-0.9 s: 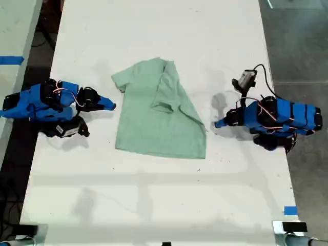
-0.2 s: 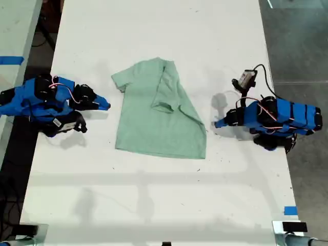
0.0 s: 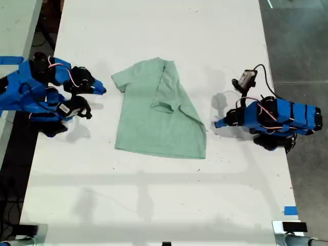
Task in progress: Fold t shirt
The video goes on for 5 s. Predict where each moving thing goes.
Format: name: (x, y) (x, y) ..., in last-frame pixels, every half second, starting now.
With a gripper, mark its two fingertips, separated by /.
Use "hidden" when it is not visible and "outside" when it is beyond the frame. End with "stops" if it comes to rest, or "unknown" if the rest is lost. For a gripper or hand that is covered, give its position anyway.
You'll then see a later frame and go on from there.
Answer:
robot's left gripper: (106, 94)/(106, 94) (113, 64)/(119, 62) (115, 74)/(121, 74) (113, 77)/(113, 77) (136, 71)/(137, 71) (155, 93)/(157, 93) (147, 72)/(149, 72) (109, 76)/(109, 76) (112, 111)/(112, 111) stops

